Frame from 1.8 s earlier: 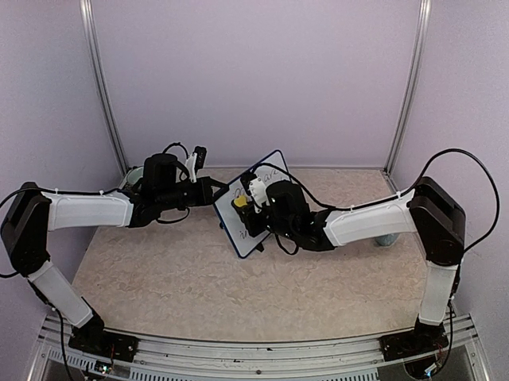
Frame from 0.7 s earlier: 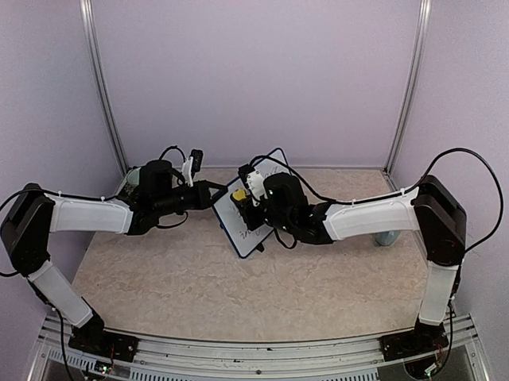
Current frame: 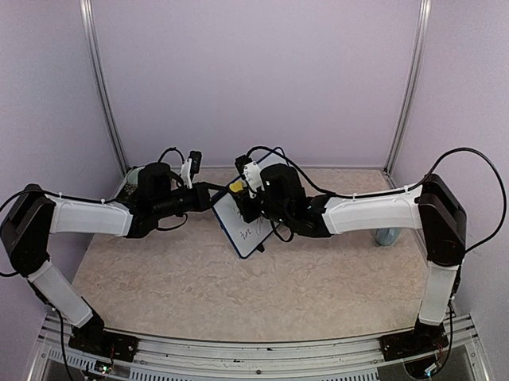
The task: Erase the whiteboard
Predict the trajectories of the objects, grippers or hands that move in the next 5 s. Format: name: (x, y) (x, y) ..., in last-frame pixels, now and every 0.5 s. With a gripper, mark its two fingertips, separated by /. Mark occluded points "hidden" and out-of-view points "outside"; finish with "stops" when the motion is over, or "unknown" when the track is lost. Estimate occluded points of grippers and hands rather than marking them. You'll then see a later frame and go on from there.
yellow and black eraser: (237, 193) (243, 199) (251, 197) (249, 189) (244, 192) (241, 193) (238, 192) (236, 203) (230, 195) (241, 210) (240, 192)
robot's left gripper: (225, 191)/(226, 191) (227, 200)/(232, 200) (223, 204)/(228, 203) (221, 202)/(222, 202) stops
robot's right gripper: (235, 195)/(242, 192) (242, 201)/(248, 198) (250, 197)/(257, 194) (249, 193)/(255, 190) (239, 191)/(246, 188) (243, 207)/(249, 204) (234, 195)/(240, 192) (232, 207)/(238, 204) (226, 198)/(232, 195) (238, 212)/(244, 209) (238, 195)/(244, 192)

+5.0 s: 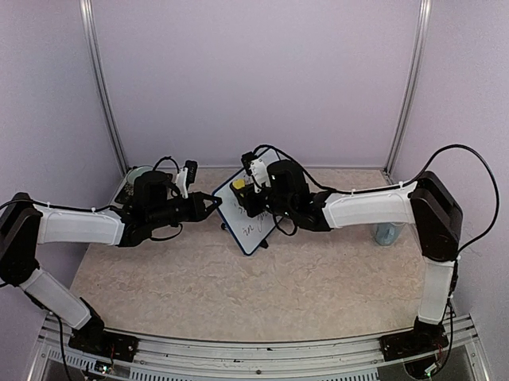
yellow and black eraser: (239, 190) (244, 197) (245, 196) (244, 192) (248, 198) (247, 201) (244, 197) (239, 185) (244, 199) (245, 203) (243, 188)
robot's right gripper: (237, 193)/(243, 190) (241, 200)/(247, 197) (242, 200)/(248, 197) (241, 192)/(247, 189) (244, 204)/(250, 202) (244, 203)/(250, 200) (241, 205)/(247, 202) (234, 185)/(240, 182) (241, 203)/(247, 201) (241, 207)/(247, 204) (240, 191)/(246, 189)

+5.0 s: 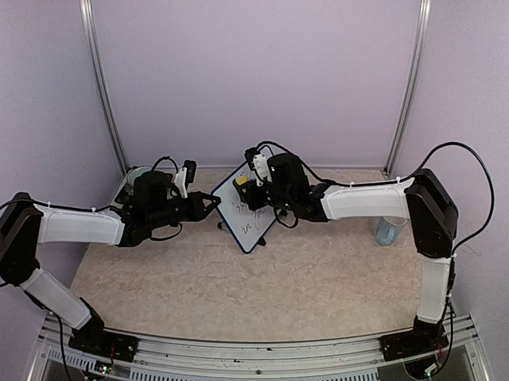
yellow and black eraser: (243, 187) (243, 183) (244, 180) (246, 180) (251, 191) (247, 181) (251, 187) (251, 187) (248, 177) (252, 183) (249, 175)
robot's right gripper: (240, 189)/(246, 187) (243, 193)/(249, 191) (247, 197)/(253, 195) (241, 182)/(247, 180) (248, 196)/(254, 194) (241, 180)/(247, 178) (248, 195)/(254, 193) (246, 188)/(252, 186) (244, 184)/(251, 182) (251, 193)/(257, 192) (244, 177)/(250, 176)

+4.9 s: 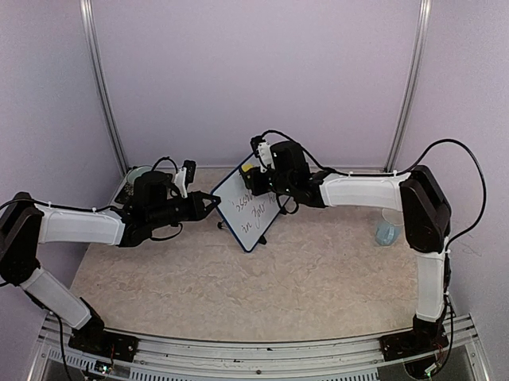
yellow and black eraser: (248, 174) (253, 185) (251, 181) (252, 183) (253, 184) (252, 180) (256, 185) (260, 189) (259, 181) stops
robot's right gripper: (244, 177)/(250, 175) (252, 195)/(257, 193) (245, 180)/(251, 178) (250, 191)/(255, 190) (248, 185)/(254, 184) (250, 190)/(256, 188) (249, 185)/(255, 184) (251, 185)/(257, 183) (259, 191)/(265, 189) (254, 179)/(260, 178) (258, 189)/(264, 187)

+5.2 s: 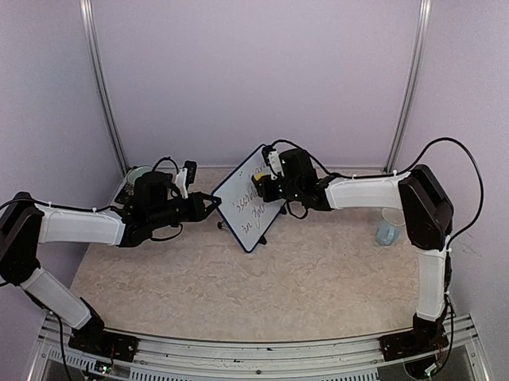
yellow and black eraser: (259, 182) (256, 175) (254, 179) (247, 184) (247, 186) (271, 176) (267, 183) (259, 185) (252, 175) (258, 187) (262, 187)
robot's right gripper: (256, 185)/(262, 184) (252, 179)/(258, 177) (249, 183)/(255, 181) (242, 188)/(247, 186) (245, 188)/(251, 186) (268, 178)/(273, 177) (263, 184)/(268, 184) (254, 188)/(259, 186) (246, 175)/(252, 174) (254, 190)/(259, 189) (253, 177)/(259, 175)

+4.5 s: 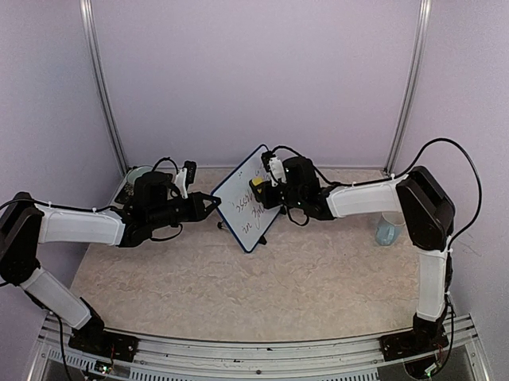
yellow and black eraser: (258, 187) (262, 187) (265, 186) (263, 175) (265, 179) (266, 178) (267, 181) (267, 180) (266, 176) (267, 168) (268, 162)
robot's right gripper: (254, 190)/(259, 189) (253, 177)/(259, 175) (261, 188)/(267, 187) (259, 174)/(265, 174) (262, 184)/(267, 183) (261, 178)/(267, 177) (263, 184)/(269, 183) (264, 182)/(269, 182) (264, 177)/(269, 176) (268, 181)/(274, 180) (265, 171)/(271, 171)

